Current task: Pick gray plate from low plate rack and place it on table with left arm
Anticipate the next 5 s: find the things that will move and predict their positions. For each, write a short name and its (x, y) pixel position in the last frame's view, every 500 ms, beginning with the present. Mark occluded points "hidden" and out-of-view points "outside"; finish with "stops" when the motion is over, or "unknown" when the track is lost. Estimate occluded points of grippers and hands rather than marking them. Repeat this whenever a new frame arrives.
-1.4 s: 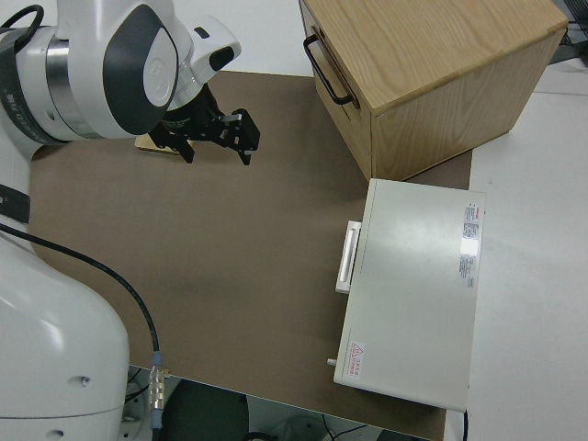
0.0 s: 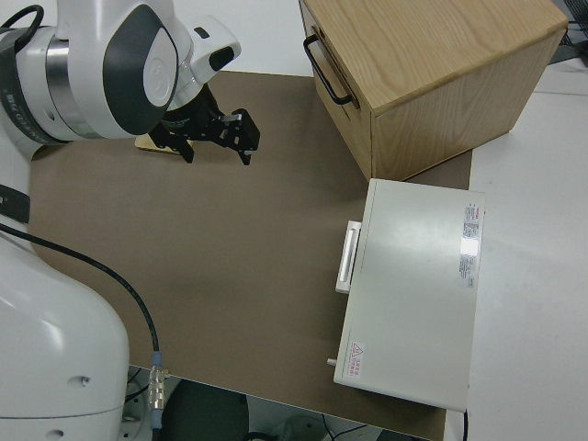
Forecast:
gray plate: hidden hidden hidden hidden hidden hidden (8, 230) (19, 232) (29, 234) (31, 235) (34, 236)

